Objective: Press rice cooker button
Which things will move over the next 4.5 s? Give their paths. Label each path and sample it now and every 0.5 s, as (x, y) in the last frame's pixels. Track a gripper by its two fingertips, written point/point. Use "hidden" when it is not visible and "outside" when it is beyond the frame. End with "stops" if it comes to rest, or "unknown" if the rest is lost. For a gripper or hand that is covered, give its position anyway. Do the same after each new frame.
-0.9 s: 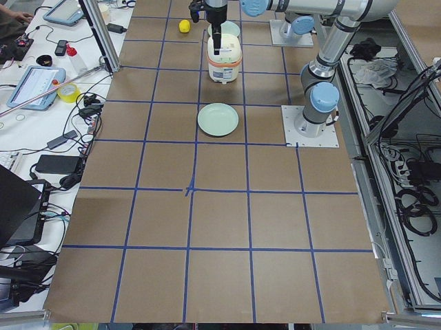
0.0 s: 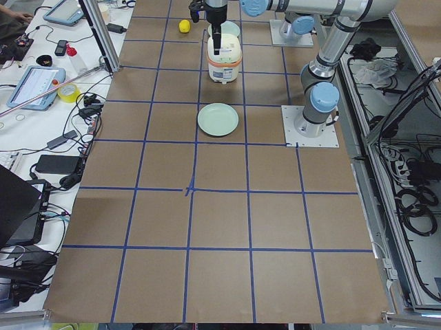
right black gripper: outside outside (218, 14)/(218, 12) (220, 23)/(220, 22) (222, 34)/(222, 33) (223, 35)/(223, 34) (222, 31)/(222, 30) (219, 18)/(219, 17) outside outside

